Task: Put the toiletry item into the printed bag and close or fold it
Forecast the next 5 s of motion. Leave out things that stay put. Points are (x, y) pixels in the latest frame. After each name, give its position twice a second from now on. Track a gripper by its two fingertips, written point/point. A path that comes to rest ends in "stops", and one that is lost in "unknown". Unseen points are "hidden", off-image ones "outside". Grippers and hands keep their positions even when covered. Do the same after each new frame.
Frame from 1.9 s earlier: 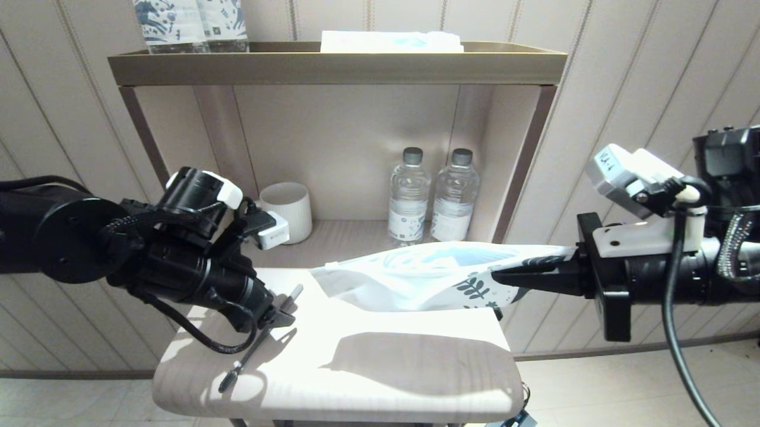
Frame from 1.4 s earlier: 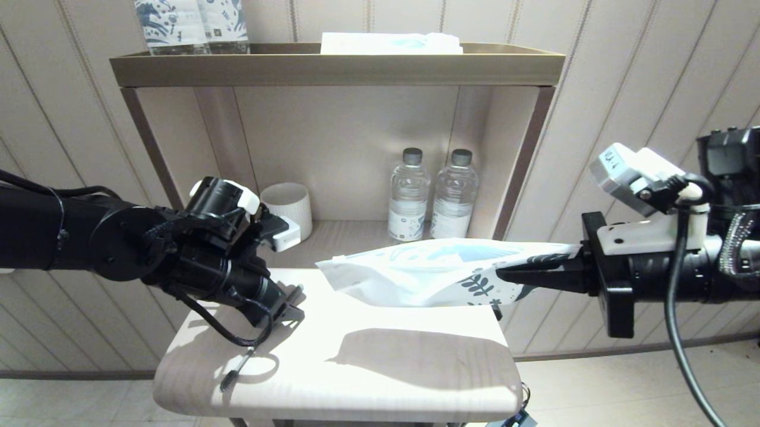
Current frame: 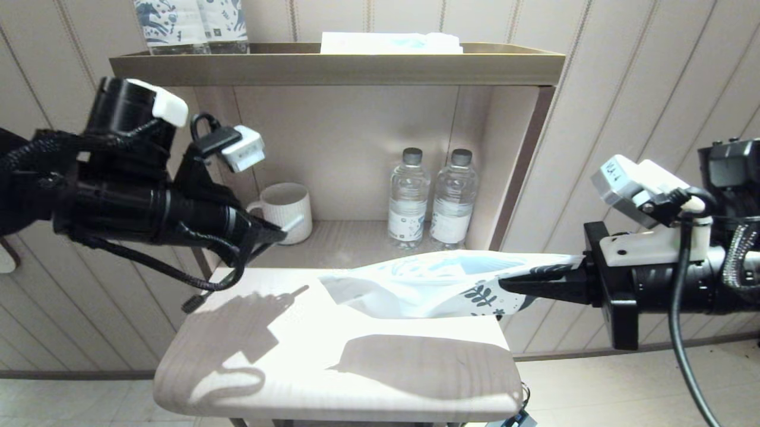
grey toothbrush: (243, 263) (307, 215) (371, 167) (454, 187) (489, 216) (496, 237) (483, 209) (456, 173) (457, 174) (456, 183) (446, 214)
white leaf-print bag: (443, 283) (437, 282) (431, 281) (420, 284) (413, 286) (414, 281) (411, 286) (412, 281) (411, 286) stops
robot's left gripper: (282, 233)/(284, 236) (290, 152)/(294, 153) (409, 108)/(414, 109) (507, 143)/(514, 145) (536, 177)/(543, 180) (528, 201)/(534, 204) (511, 165)/(518, 168) (486, 127)/(492, 130) (487, 120)/(494, 123) (487, 135)/(493, 138) (479, 177)/(484, 181)
robot's right gripper: (501, 285)/(502, 282) (496, 289)/(496, 286) (487, 282)/(487, 280) (476, 282)/(476, 280) (469, 284)/(469, 282) (467, 283)/(467, 281) stops

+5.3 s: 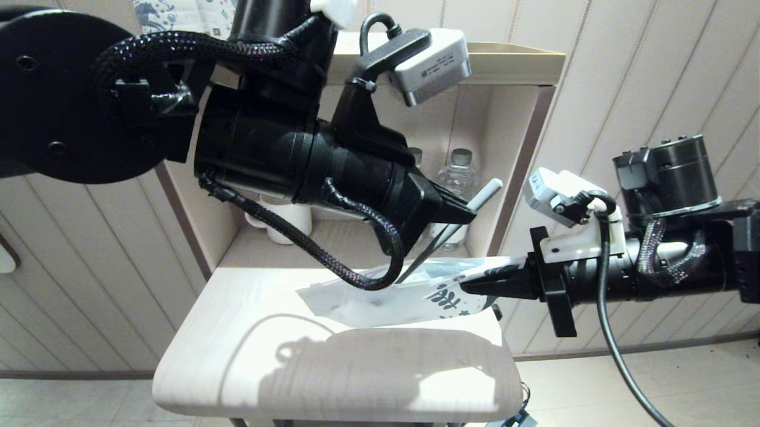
grey toothbrush: (437, 241) (425, 260) (415, 270) hidden hidden hidden hidden hidden hidden hidden hidden
white leaf-print bag: (410, 292) (410, 294) (410, 294) (410, 293) (410, 291) (410, 282) (408, 249) (399, 244) (389, 249) (383, 254) (381, 255)
robot's left gripper: (470, 209)/(475, 214) (461, 231)/(465, 237) (451, 244)/(454, 249) (444, 226)/(458, 248) (420, 205)/(454, 255) (313, 203)/(343, 240) (283, 222)/(301, 263) (301, 226)/(312, 273) (317, 231)/(329, 283) (323, 238)/(327, 309) (327, 241)/(329, 297)
robot's right gripper: (463, 288)/(463, 286) (462, 288)/(462, 286) (462, 286)/(462, 283) (459, 284)/(460, 281) (459, 284)/(459, 282) (461, 272)/(461, 270) (465, 244)/(465, 242) (459, 237)/(459, 236) (451, 240)/(451, 239) (445, 246)/(445, 244) (441, 249)/(441, 248)

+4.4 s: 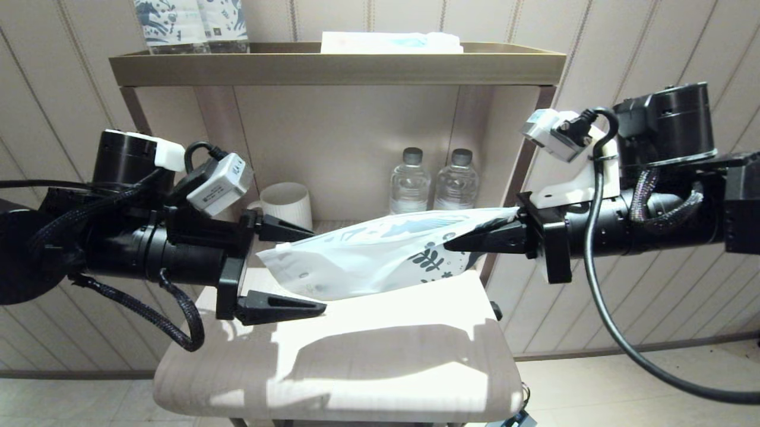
white leaf-print bag: (384, 254) (382, 255) (382, 257) (392, 257) (393, 249) (389, 255) (388, 266) (389, 281) (411, 291) (423, 296) (420, 293)
robot's left gripper: (322, 238)/(326, 308) (327, 235)/(330, 302) (330, 269)/(330, 275) (334, 277)/(334, 279) (336, 266)/(336, 268) (336, 270)/(336, 271) (335, 274)/(335, 275) (327, 293)/(327, 294) (355, 271)/(355, 272) (367, 274)/(367, 275) (371, 266)/(371, 268)
robot's right gripper: (445, 245)/(446, 244) (442, 249)/(442, 248) (441, 247)/(441, 246) (442, 240)/(442, 239) (444, 239)/(444, 238) (437, 251)/(443, 235) (433, 259)/(445, 230) (454, 239)/(465, 204) (407, 186)/(426, 152) (363, 255)/(386, 198) (357, 268)/(380, 208)

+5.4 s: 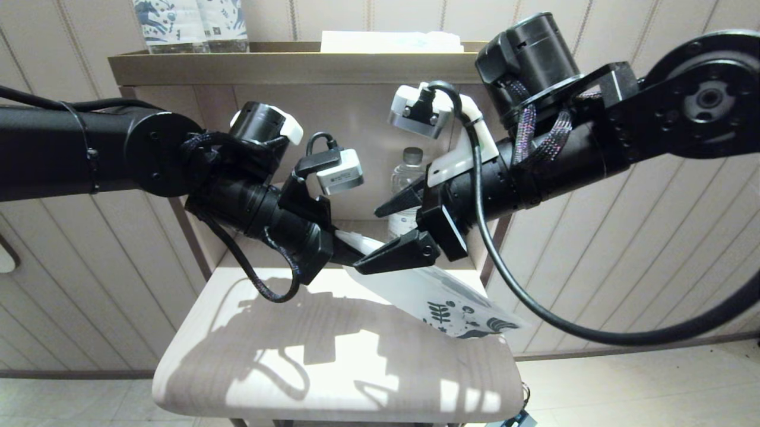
robot's right gripper: (353, 272)/(376, 213) (347, 273)/(371, 217) (342, 271)/(367, 217) (342, 264)/(364, 218) (353, 242)/(355, 239) (357, 248)/(358, 244) (381, 255)/(382, 252) (415, 269)/(416, 266) (447, 282)/(448, 278) (493, 300)/(493, 296) (519, 316)/(519, 312)

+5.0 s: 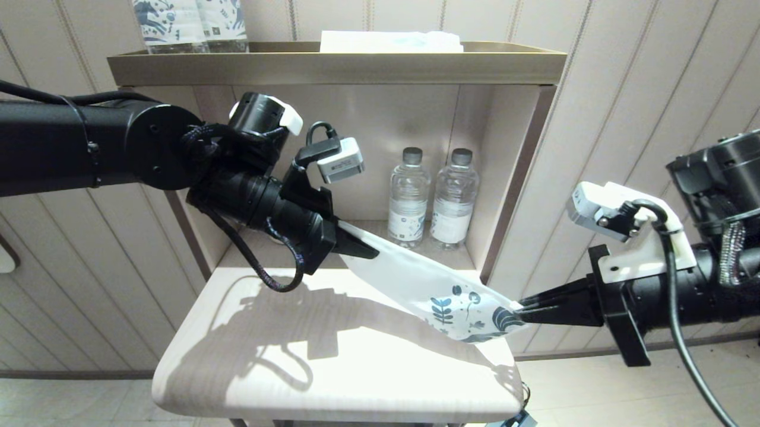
white leaf-print bag: (425, 287) (422, 292) (418, 297) (403, 261) (387, 230) (379, 242) stops
robot's left gripper: (374, 249)/(374, 250) (374, 251)/(374, 252) (374, 253)/(374, 254) (373, 232)/(373, 233) (349, 219)/(350, 219) (324, 231)/(339, 248) (286, 236)/(306, 274) (209, 288)/(220, 317) (52, 397)/(53, 398) outside outside
robot's right gripper: (519, 316)/(519, 312) (512, 311)/(512, 307) (504, 302)/(505, 297) (506, 280)/(507, 278) (509, 288)/(510, 286) (508, 300)/(509, 298) (519, 309)/(519, 307) (578, 327)/(578, 325) (747, 417)/(748, 414) outside outside

